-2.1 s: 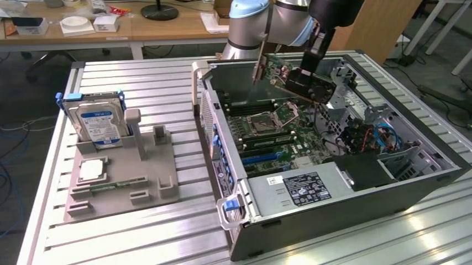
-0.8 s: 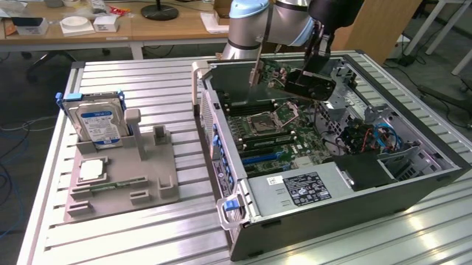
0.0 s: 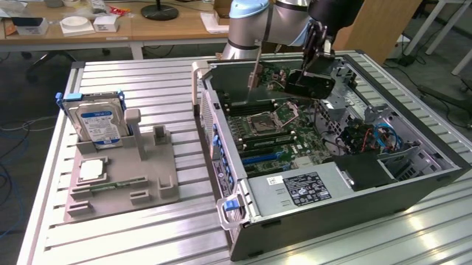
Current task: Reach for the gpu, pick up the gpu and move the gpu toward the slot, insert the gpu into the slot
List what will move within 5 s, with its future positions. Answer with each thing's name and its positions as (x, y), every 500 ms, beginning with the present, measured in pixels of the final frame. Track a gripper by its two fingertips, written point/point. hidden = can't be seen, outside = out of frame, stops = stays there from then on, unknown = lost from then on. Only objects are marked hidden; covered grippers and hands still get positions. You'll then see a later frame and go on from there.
graphics card: (291, 80) (291, 82) (290, 83) (290, 84) (290, 85) (290, 86) (290, 87) (290, 90) (289, 92) (287, 95) (286, 98)
gripper: (302, 79)/(303, 84) (302, 79)/(303, 84) (301, 79)/(303, 84) (301, 80)/(303, 85) (300, 80)/(303, 85) (300, 80)/(303, 85) (300, 82)/(303, 87) (300, 84)/(303, 89) (298, 87)/(302, 92) (296, 90)/(300, 95) (295, 92)/(298, 97)

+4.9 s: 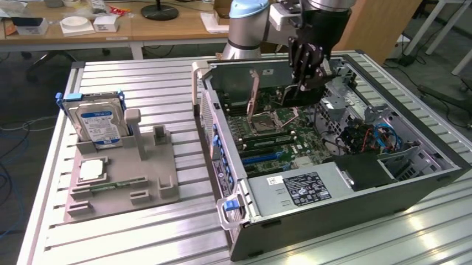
graphics card: (286, 97) (284, 100) (282, 103) (280, 106) (279, 110) (278, 112) (278, 114) (277, 115) (277, 117) stops
gripper: (295, 91)/(299, 97) (294, 94)/(297, 99) (292, 97)/(295, 102) (288, 100)/(291, 105) (288, 103)/(291, 109) (289, 108)/(292, 113) (288, 110)/(291, 116) (288, 111)/(291, 116) (288, 111)/(291, 117) (287, 112)/(290, 118) (285, 114)/(288, 120)

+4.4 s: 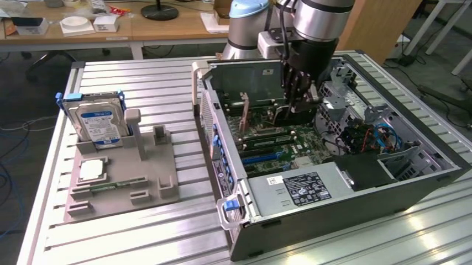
graphics card: (277, 118) (275, 119) (274, 121) (274, 123) (274, 124) stops
gripper: (287, 112)/(290, 117) (285, 114)/(288, 119) (283, 115)/(286, 120) (282, 116)/(285, 122) (283, 119)/(286, 125) stops

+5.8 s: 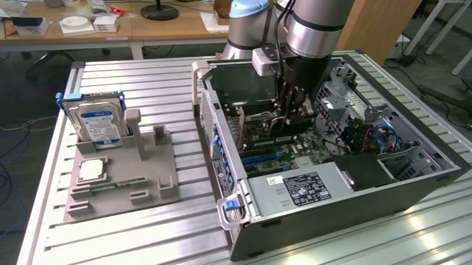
graphics card: (274, 128) (273, 129) (272, 130) (271, 133) (270, 136) (268, 138) (267, 140) (266, 142) (266, 143) stops
gripper: (282, 122)/(285, 128) (282, 123)/(285, 128) (280, 125)/(283, 130) (279, 128)/(281, 133) (277, 130)/(280, 136) (276, 133)/(279, 138) (275, 134)/(277, 140) (273, 136)/(276, 142) stops

